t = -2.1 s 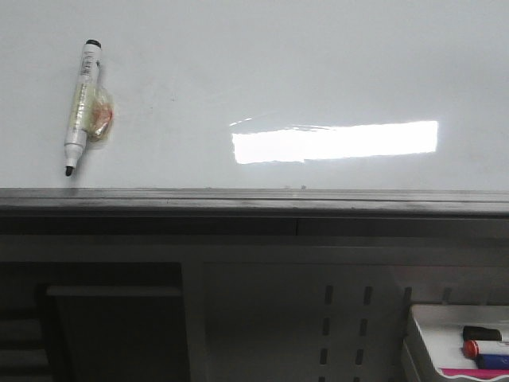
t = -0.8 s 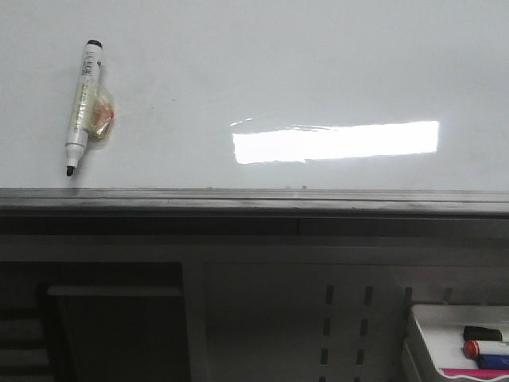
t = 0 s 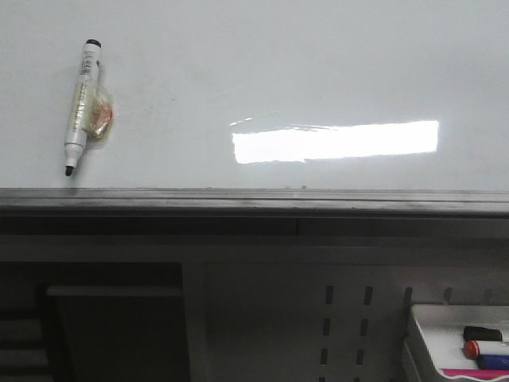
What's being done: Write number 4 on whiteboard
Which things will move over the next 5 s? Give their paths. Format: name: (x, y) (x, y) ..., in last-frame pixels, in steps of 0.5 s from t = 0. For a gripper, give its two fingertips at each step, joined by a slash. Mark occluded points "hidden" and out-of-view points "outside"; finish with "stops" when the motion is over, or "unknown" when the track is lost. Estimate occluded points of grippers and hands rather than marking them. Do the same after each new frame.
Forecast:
white marker with taped magnet: (84, 107) (84, 107) (84, 107) (84, 107) (84, 107) (93, 106) (130, 101) (183, 96) (185, 98) (185, 96) (185, 90)
robot's left gripper: outside outside outside outside/(12, 111) (63, 131)/(110, 128) (82, 151)/(92, 150) (124, 124)/(131, 130) (117, 144)/(118, 161) (122, 143)/(123, 160) (126, 137)/(128, 154) (108, 119)/(115, 168)
robot's right gripper: outside outside outside outside outside outside outside (392, 38)/(411, 38) (237, 16)/(278, 18) (227, 60)/(244, 58) (230, 57)/(243, 56)

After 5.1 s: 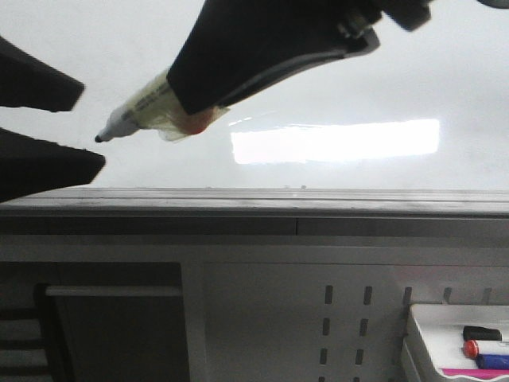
white marker with taped magnet: (185, 88) (227, 14) (264, 31) (305, 56) (282, 102) (249, 125) (202, 117) (165, 110) (133, 102) (93, 92) (104, 98)
robot's left gripper: (73, 109)/(88, 162) outside/(14, 92) outside/(14, 93) outside/(14, 95) outside/(14, 95) (22, 93)/(48, 137) (134, 143)/(157, 189) (148, 157)/(153, 168) (119, 130)/(127, 134) (92, 147)/(102, 144) (93, 144)/(124, 135)
robot's right gripper: (234, 44)/(247, 43) outside (270, 58)/(280, 57) (337, 26)/(346, 25) (307, 33)/(316, 33) (267, 62)/(277, 62) (216, 62)/(227, 61) (214, 57)/(225, 56) (202, 2)/(252, 2) outside outside

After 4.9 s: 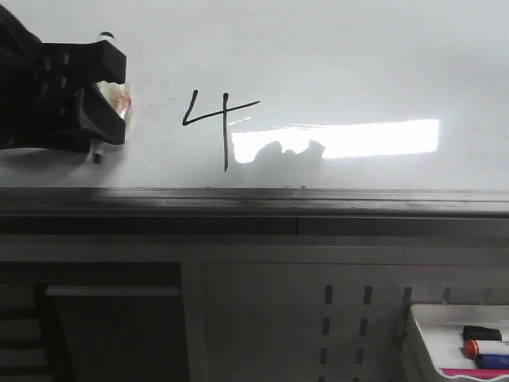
robot's left gripper: (95, 144)/(121, 137) (78, 95)/(103, 88) outside outside outside outside stops

